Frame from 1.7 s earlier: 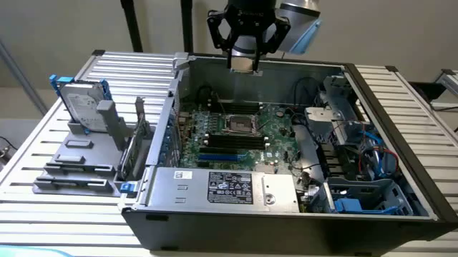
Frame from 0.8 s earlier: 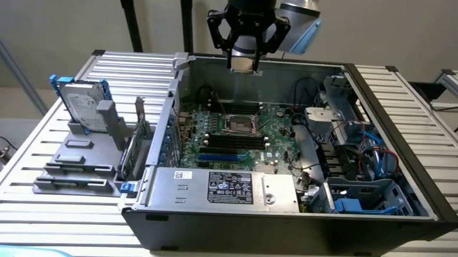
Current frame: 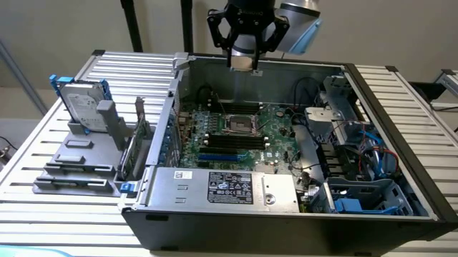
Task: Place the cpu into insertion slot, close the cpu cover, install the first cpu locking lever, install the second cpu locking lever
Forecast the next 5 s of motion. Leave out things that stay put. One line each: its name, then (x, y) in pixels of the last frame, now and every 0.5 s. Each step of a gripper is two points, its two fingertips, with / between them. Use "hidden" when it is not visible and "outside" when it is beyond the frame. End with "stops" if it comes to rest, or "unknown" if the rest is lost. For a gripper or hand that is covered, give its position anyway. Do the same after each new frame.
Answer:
square silver cpu: (242, 64) (245, 64) (249, 64) (252, 65) (252, 67) (251, 69) stops
gripper: (252, 67)/(230, 65) (252, 65)/(231, 63) (256, 66)/(236, 64) (262, 69)/(241, 67) (261, 72)/(241, 69) (261, 74)/(241, 70) stops

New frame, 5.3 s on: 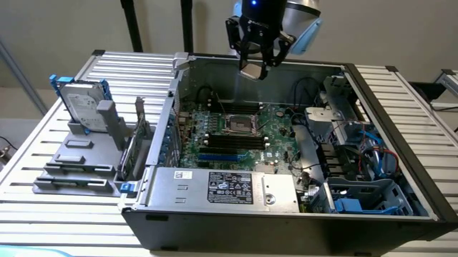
square silver cpu: (251, 71) (251, 72) (251, 72) (251, 73) (251, 74) (251, 75) (251, 76) (252, 78) (253, 79) stops
gripper: (261, 78)/(244, 70) (261, 79)/(244, 70) (261, 79)/(245, 70) (260, 80)/(245, 71) (259, 81)/(246, 71) (259, 82)/(247, 72) (258, 84)/(248, 73) (257, 85)/(248, 74) (256, 87)/(249, 75) stops

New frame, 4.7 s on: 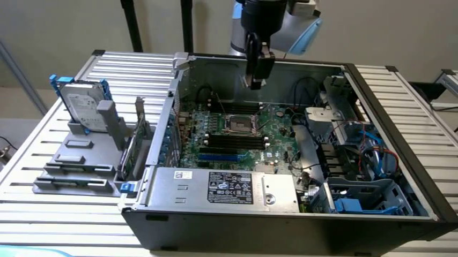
square silver cpu: (253, 81) (253, 82) (253, 84) (253, 87) (252, 90) (250, 93) (249, 96) (247, 100) (246, 103) (245, 106) (245, 109)
gripper: (255, 89)/(250, 77) (253, 90)/(251, 79) (252, 92)/(252, 80) (252, 94)/(251, 82) (250, 97)/(250, 85) (249, 100)/(249, 89) (247, 103)/(247, 91) (245, 106)/(244, 94) (244, 109)/(243, 97) (243, 112)/(243, 100) (243, 115)/(242, 103)

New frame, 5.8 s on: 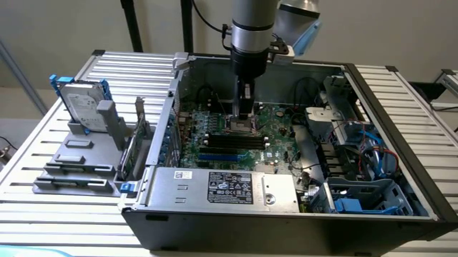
square silver cpu: (243, 114) (243, 116) (242, 118) (242, 119) (241, 121) stops
gripper: (242, 119)/(241, 107) (241, 122)/(241, 110) (241, 124)/(240, 112) (240, 126)/(240, 114) (240, 129)/(240, 117) stops

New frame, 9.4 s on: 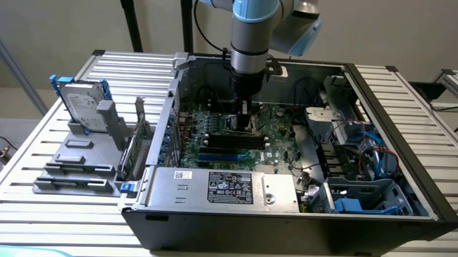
gripper: (239, 132)/(239, 120) (239, 133)/(239, 119) (239, 133)/(239, 119) (239, 132)/(239, 119) (239, 132)/(238, 119) (238, 132)/(238, 118) (238, 132)/(238, 118) (238, 131)/(238, 118) (238, 129)/(238, 116) (238, 126)/(238, 117) (239, 120)/(239, 116)

